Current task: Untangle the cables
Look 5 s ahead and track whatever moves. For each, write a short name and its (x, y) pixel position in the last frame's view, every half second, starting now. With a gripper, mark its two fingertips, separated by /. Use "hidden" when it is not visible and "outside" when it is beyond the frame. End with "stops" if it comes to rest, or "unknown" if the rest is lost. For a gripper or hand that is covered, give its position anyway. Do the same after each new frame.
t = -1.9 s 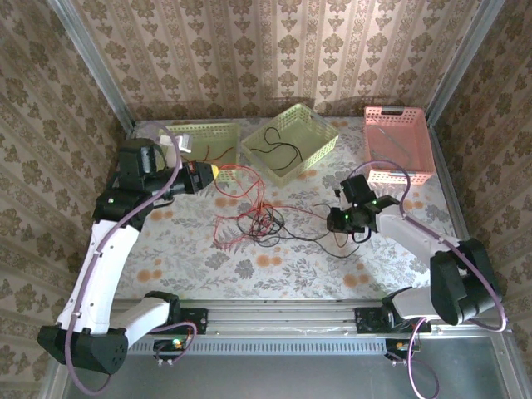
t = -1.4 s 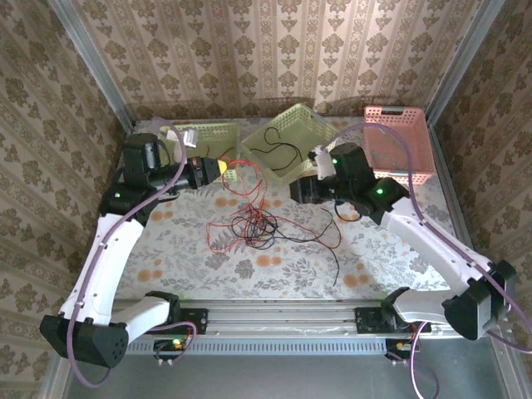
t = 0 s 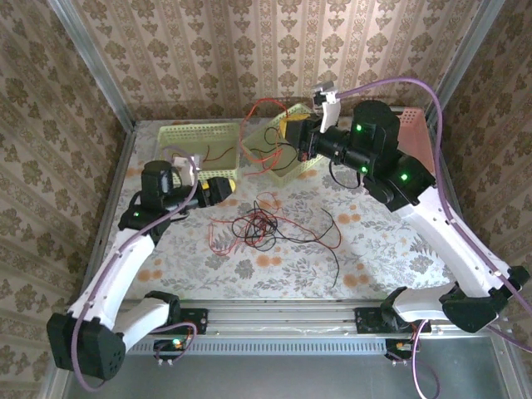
red cable: (263, 140) (234, 133) (204, 127) (207, 155) stops
thin red cable: (253, 221) (253, 221) (253, 221) (253, 221) (253, 221) (253, 221) (253, 221) (253, 221) (252, 221) (249, 222) (239, 223)
thin black cable: (260, 228) (260, 228) (260, 228) (260, 228) (260, 228) (260, 228) (260, 228) (260, 228) (260, 227) (257, 223) (251, 214)
robot's left gripper: (220, 187)/(234, 184) (176, 202)/(196, 190) (173, 218)/(193, 205) (168, 219)/(191, 205) (187, 205)/(207, 195) (239, 212)/(258, 211) (253, 227)/(266, 228) (258, 232)/(264, 233) (256, 230)/(257, 230) (245, 210)/(246, 210) (243, 180)/(243, 180)
robot's right gripper: (283, 120)/(284, 119) (251, 128)/(252, 128) (213, 101)/(213, 101) (204, 131)/(214, 132) (248, 154)/(264, 151) (298, 201)/(309, 199) (281, 219)/(292, 219) (272, 220)/(277, 222) (275, 219)/(276, 219) (270, 215)/(279, 216) (266, 199)/(278, 198)

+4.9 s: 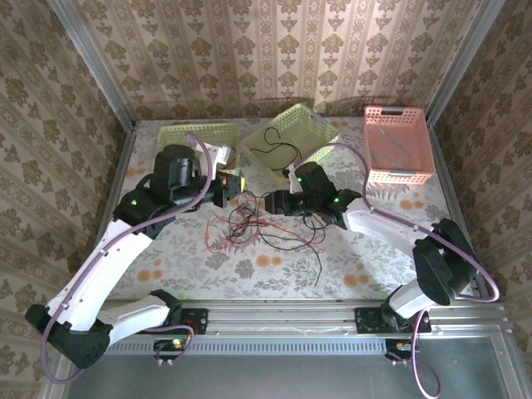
red cable: (262, 232) (261, 233) (261, 233) (261, 233) (261, 232) (261, 230) (261, 229) (260, 227) (261, 227) (267, 229) (281, 223)
thin red cable: (239, 222) (239, 226) (239, 226) (239, 226) (241, 224) (241, 220) (233, 218) (226, 215) (229, 216) (240, 218) (258, 212)
thin black cable: (251, 214) (251, 214) (251, 214) (249, 213) (250, 209) (247, 193) (237, 165) (228, 137) (238, 148) (252, 161) (266, 169)
black cable: (247, 221) (247, 224) (247, 224) (247, 224) (249, 222) (249, 218) (243, 213) (237, 208) (240, 209) (249, 210) (265, 207)
long black cable: (283, 234) (283, 236) (283, 236) (283, 236) (283, 235) (281, 232) (275, 229) (269, 226) (271, 226) (278, 228) (291, 228)
robot's left gripper: (243, 181)/(243, 181) (242, 184)/(242, 184) (241, 183)/(241, 183) (237, 183)/(237, 183) (224, 177)/(224, 177) (202, 147)/(202, 147) (191, 102)/(192, 102) (217, 89)/(218, 89) (233, 95)/(233, 95) (206, 123)/(225, 116) (227, 199)/(246, 206)
robot's right gripper: (266, 203)/(277, 203) (269, 190)/(282, 188) (251, 188)/(262, 183) (247, 201)/(257, 197) (262, 209)/(263, 209) (300, 218)/(300, 218) (311, 232)/(312, 232) (286, 203)/(302, 198) (225, 176)/(236, 166) (239, 174)/(239, 174) (259, 159)/(259, 159)

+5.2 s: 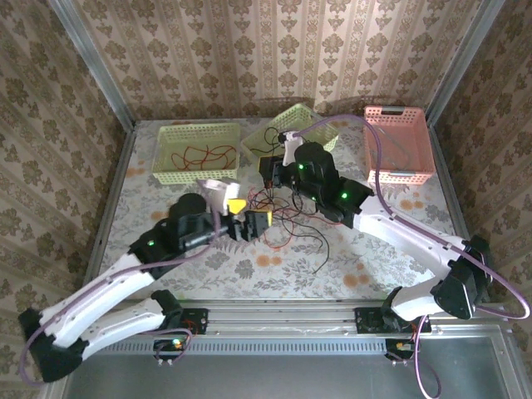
thin red cable: (263, 208) (263, 216) (255, 220) (247, 224) (242, 226) stops
thin black cable: (270, 169) (270, 169) (296, 157) (323, 146) (329, 138) (307, 134) (306, 142) (314, 149) stops
black cable: (270, 205) (269, 209) (250, 209) (230, 209) (219, 209) (221, 209) (221, 209) (223, 208) (226, 203) (230, 196) (234, 191)
long black cable: (295, 227) (293, 229) (285, 232) (277, 235) (272, 237) stops
green perforated basket: (289, 144) (289, 144) (289, 144) (289, 144) (289, 144) (289, 144) (291, 144) (297, 152) (297, 152) (296, 149) (295, 146)
robot's left gripper: (245, 202)/(268, 212) (257, 193)/(274, 201) (249, 203)/(250, 203) (203, 202)/(204, 202) (198, 206)/(199, 206) (203, 207)/(204, 207) (205, 210)/(205, 210) (209, 205)/(209, 205) (209, 199)/(209, 199) (215, 187)/(215, 187) (229, 183)/(229, 183)
robot's right gripper: (261, 158)/(262, 158) (261, 165)/(262, 165) (281, 148)/(282, 148) (335, 129)/(336, 129) (335, 136)/(336, 137) (282, 129)/(283, 129) (286, 158)/(300, 160) (286, 154)/(302, 153) (303, 171)/(317, 170) (300, 190)/(308, 189) (282, 176)/(295, 173)

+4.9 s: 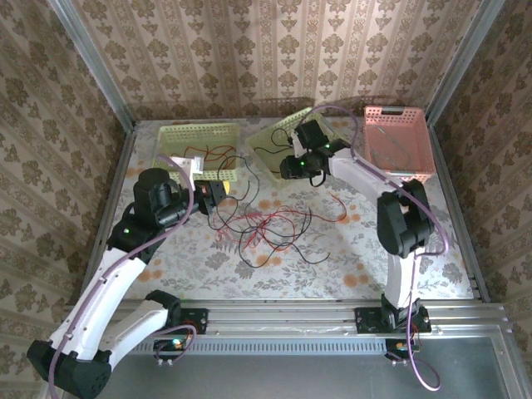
black cable: (234, 191) (234, 191) (234, 194) (251, 168) (269, 142) (280, 131) (281, 142) (282, 151) stops
robot's left gripper: (228, 183)/(228, 183) (230, 183)/(230, 183) (220, 184)/(221, 184) (216, 188)/(226, 190) (215, 197)/(231, 198) (207, 206)/(225, 204) (206, 210)/(223, 207) (211, 209)/(228, 204) (215, 215)/(232, 210) (224, 248)/(241, 246) (217, 248)/(234, 244)
robot's right gripper: (285, 172)/(296, 171) (261, 186)/(277, 175) (258, 185)/(258, 185) (268, 148)/(269, 148) (281, 118)/(282, 118) (298, 76)/(299, 76) (301, 117)/(306, 117) (312, 124)/(325, 123) (313, 180)/(325, 177) (296, 225)/(309, 220) (288, 233)/(299, 230)

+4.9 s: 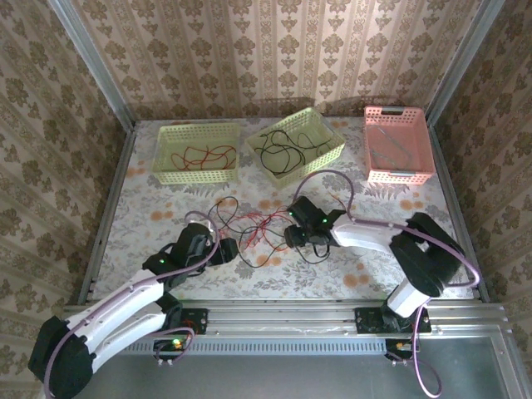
red cable: (284, 221) (283, 219) (269, 186) (275, 180) (280, 173) (282, 173) (282, 177) (277, 176) (256, 121) (220, 108) (198, 113)
thin red cable: (245, 229) (245, 229) (256, 234) (258, 233) (261, 233) (261, 233) (261, 232) (258, 230) (252, 227) (255, 227) (257, 227)
robot's left gripper: (218, 249)/(235, 245) (217, 239)/(235, 235) (222, 223)/(240, 222) (255, 217)/(275, 224) (274, 207)/(275, 208) (274, 199)/(292, 216) (290, 202)/(290, 202) (268, 156)/(269, 157) (236, 79)/(237, 79) (206, 66)/(207, 66) (182, 83)/(182, 83)
robot's right gripper: (292, 235)/(304, 232) (290, 223)/(290, 222) (290, 167)/(291, 167) (302, 145)/(302, 145) (312, 151)/(312, 150) (320, 160)/(321, 160) (320, 156)/(320, 155) (341, 174)/(365, 170) (352, 192)/(377, 190) (345, 202)/(368, 201) (343, 208)/(365, 208)

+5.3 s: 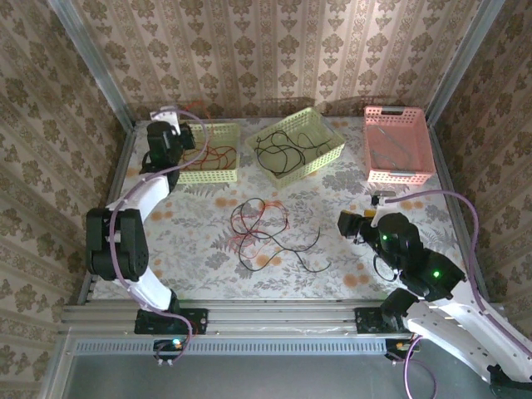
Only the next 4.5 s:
red cable: (196, 133) (193, 141) (193, 143) stops
thin red cable: (257, 227) (257, 227) (257, 227) (257, 227) (257, 227) (257, 227) (257, 227) (256, 227) (256, 219) (260, 209)
robot's left gripper: (182, 123)/(183, 123) (177, 142)/(179, 140) (162, 151)/(177, 140) (178, 158)/(195, 150) (200, 200)/(216, 195) (224, 240)/(240, 238) (230, 239)/(234, 239) (228, 233)/(228, 233) (234, 207)/(234, 207) (239, 194)/(239, 194)
robot's right gripper: (345, 210)/(367, 210) (343, 211)/(364, 212) (341, 211)/(362, 212) (331, 213)/(362, 214) (331, 224)/(355, 224) (290, 228)/(305, 226) (268, 240)/(283, 239) (271, 236)/(272, 236) (272, 221)/(282, 219) (247, 209)/(259, 199)

